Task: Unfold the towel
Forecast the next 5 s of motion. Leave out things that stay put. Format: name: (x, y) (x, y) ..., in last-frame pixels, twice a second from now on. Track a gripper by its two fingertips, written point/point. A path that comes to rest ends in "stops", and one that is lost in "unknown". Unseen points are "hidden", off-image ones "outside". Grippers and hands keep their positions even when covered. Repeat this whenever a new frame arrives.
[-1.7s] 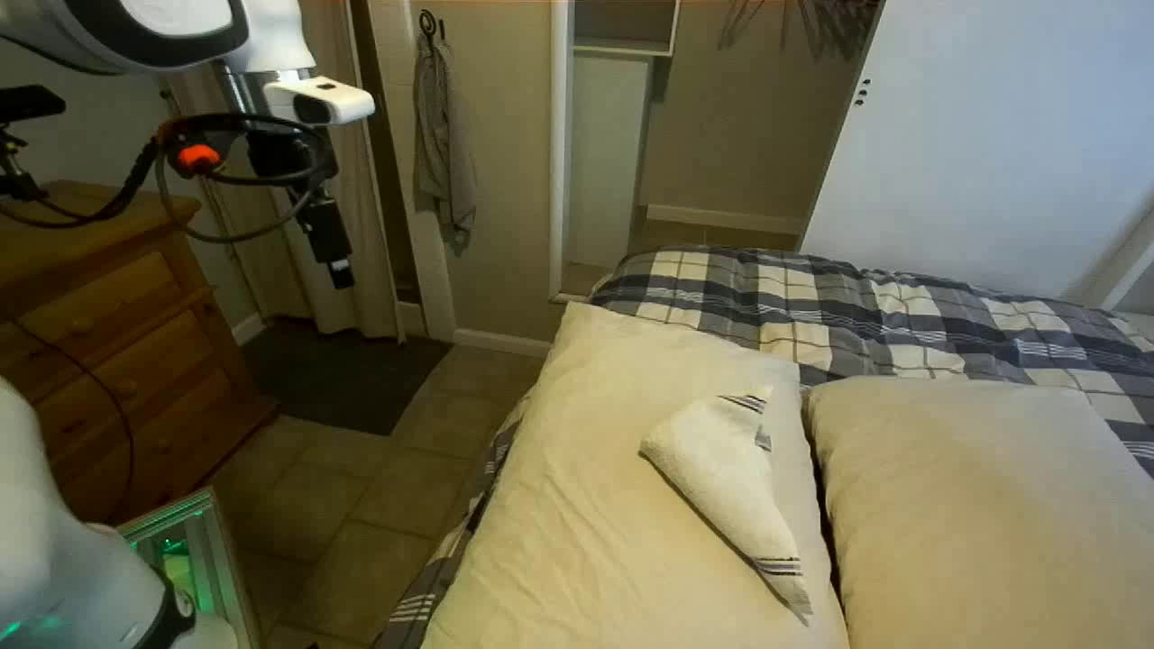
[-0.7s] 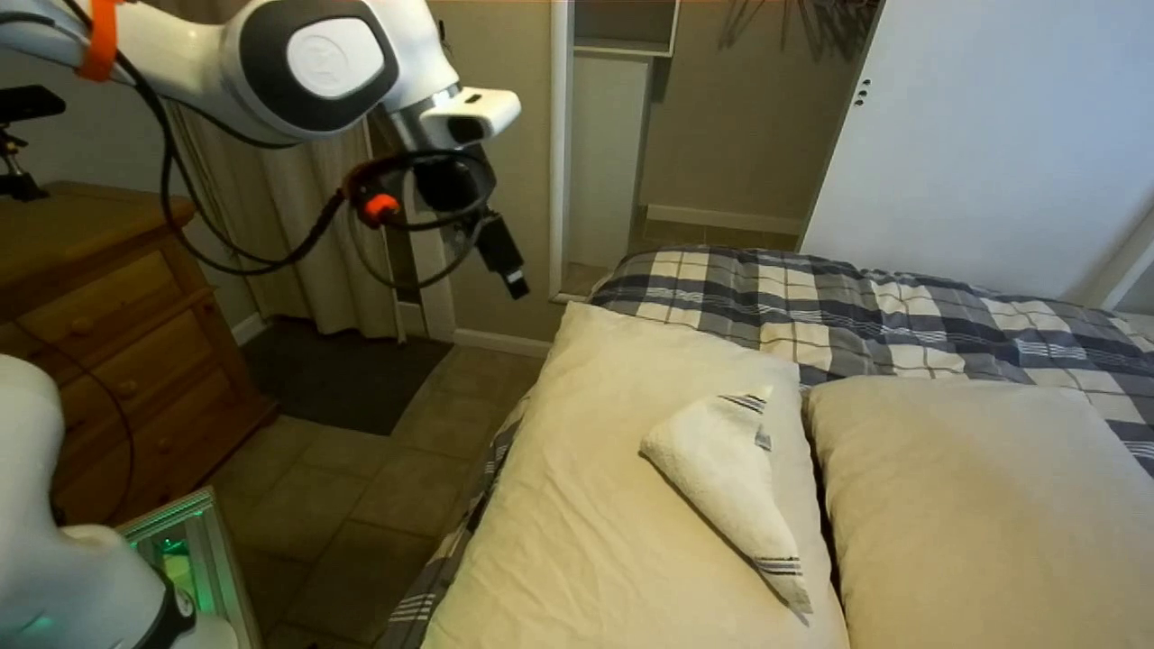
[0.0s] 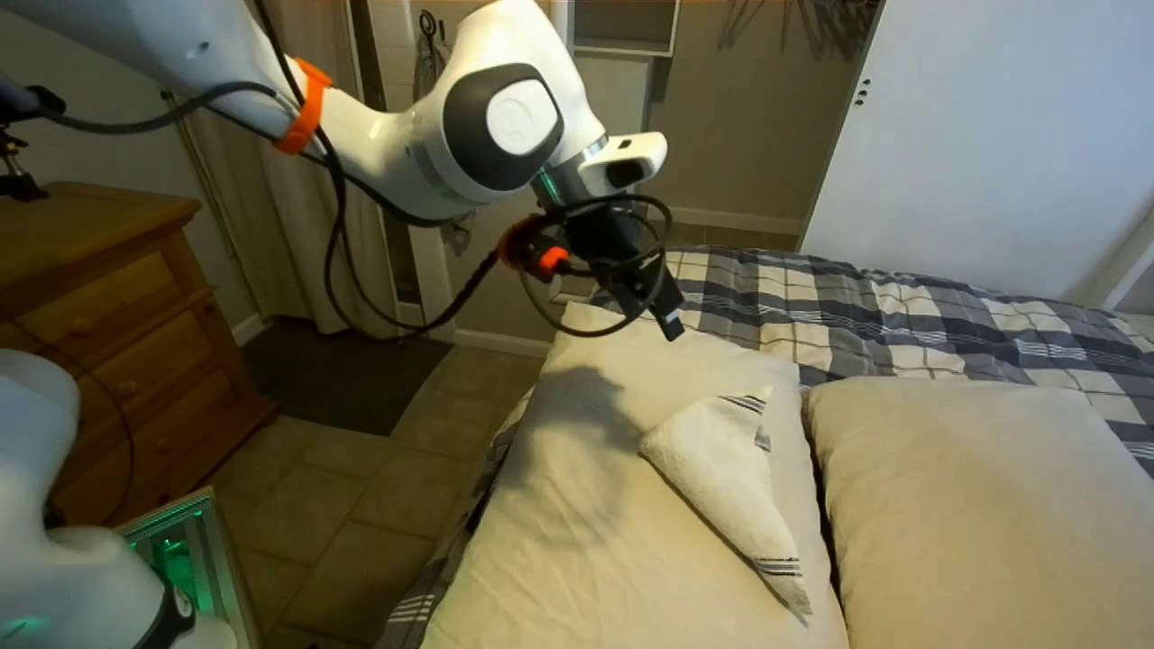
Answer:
white towel with dark stripes: (730, 483) (730, 483) (730, 483) (730, 483) (730, 483) (730, 483) (730, 483) (730, 483) (724, 480) (715, 484) (711, 496)
gripper: (678, 333)/(639, 314) (703, 345)/(663, 324) (719, 350)/(680, 327) (746, 374)/(709, 342) (760, 385)/(723, 352) (767, 398)/(731, 364) (771, 409)/(745, 385) (767, 405)/(761, 400) (750, 398)/(747, 396) (711, 414)/(708, 412) (689, 461)/(686, 459)

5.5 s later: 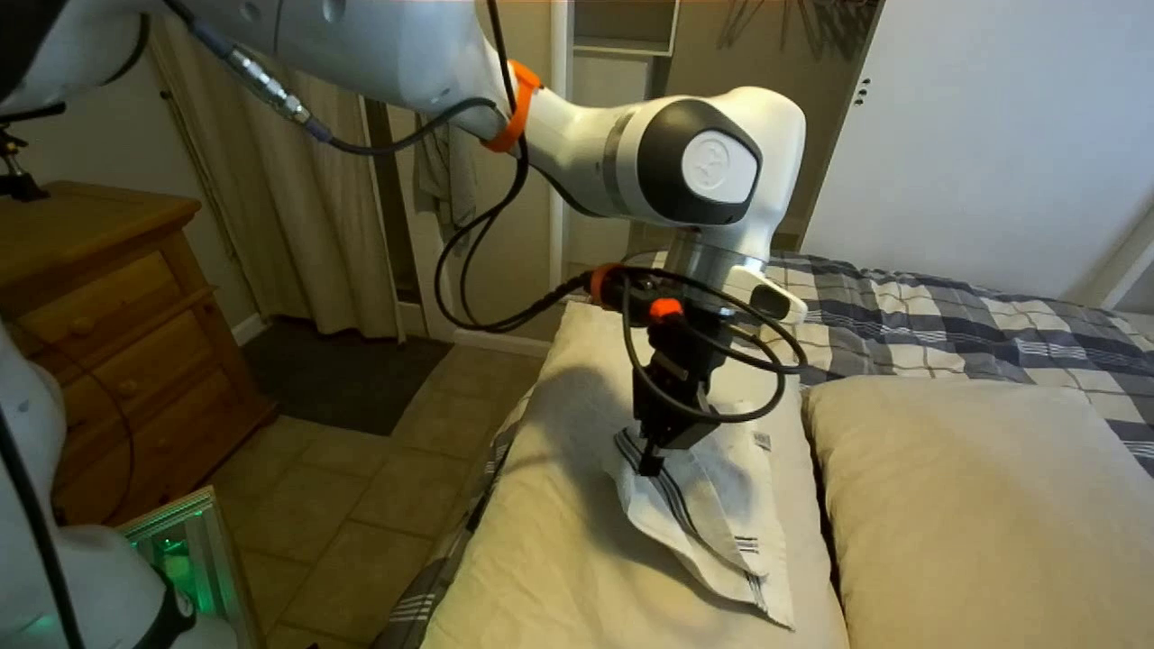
white towel with dark stripes: (707, 505) (701, 507) (696, 510) (682, 523) (669, 534) stops
gripper: (652, 476)/(649, 474) (624, 496)/(621, 493) (608, 531)/(605, 528) (612, 545)/(607, 539) (636, 566)/(595, 527) (696, 567)/(636, 507) (703, 574)/(655, 504) (772, 583)/(708, 514) (777, 610)/(707, 542) (763, 595)/(720, 551) (752, 572)/(746, 566)

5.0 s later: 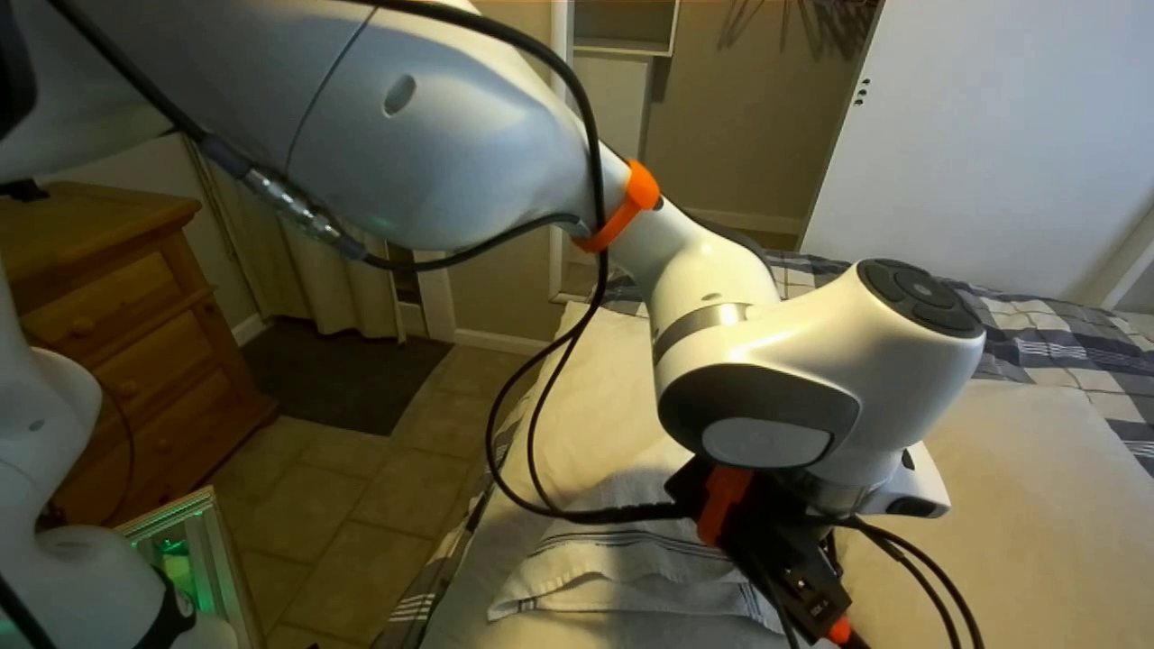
white towel with dark stripes: (669, 534) (669, 533) (669, 529) (666, 525) (662, 517) (653, 510) (646, 506) stops
gripper: (752, 572)/(746, 566) (746, 551)/(745, 550) (745, 479)/(744, 479) (709, 433)/(709, 432) (677, 404)/(676, 403) (632, 384)/(632, 383) (599, 371)/(599, 370) (575, 364)/(574, 364) (562, 367)/(561, 366) (554, 360)/(554, 360) (554, 368)/(539, 351)

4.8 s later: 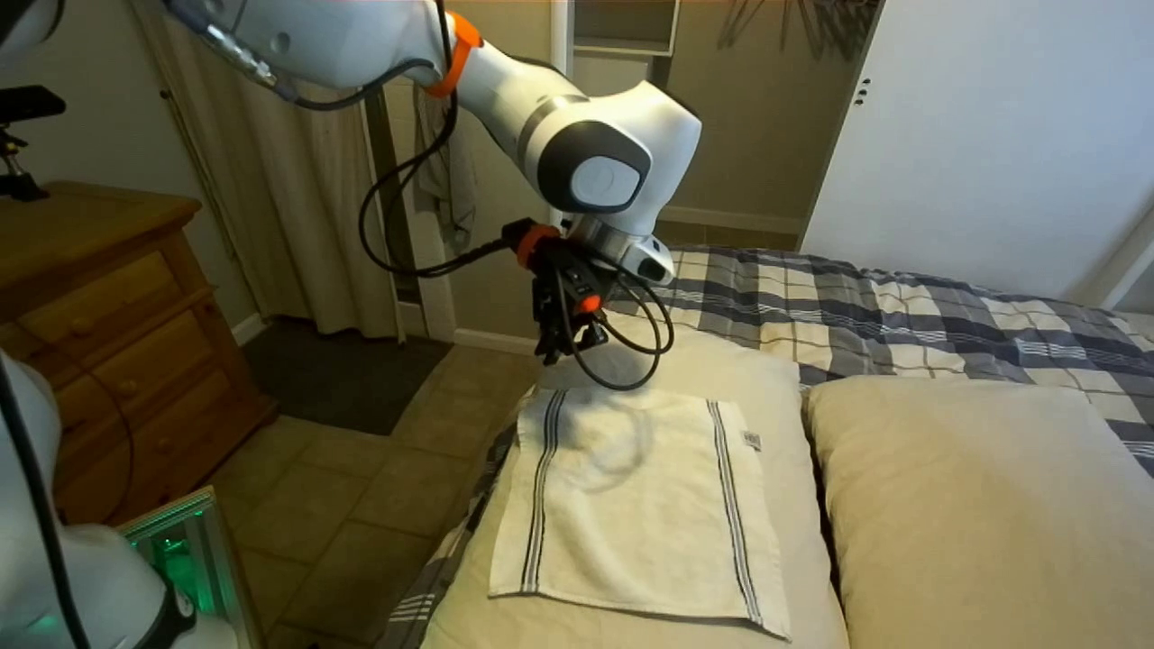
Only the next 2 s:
gripper: (551, 366)/(544, 358) (562, 365)/(536, 335) (623, 355)/(577, 322) (709, 339)/(653, 315) (690, 335)/(634, 314)

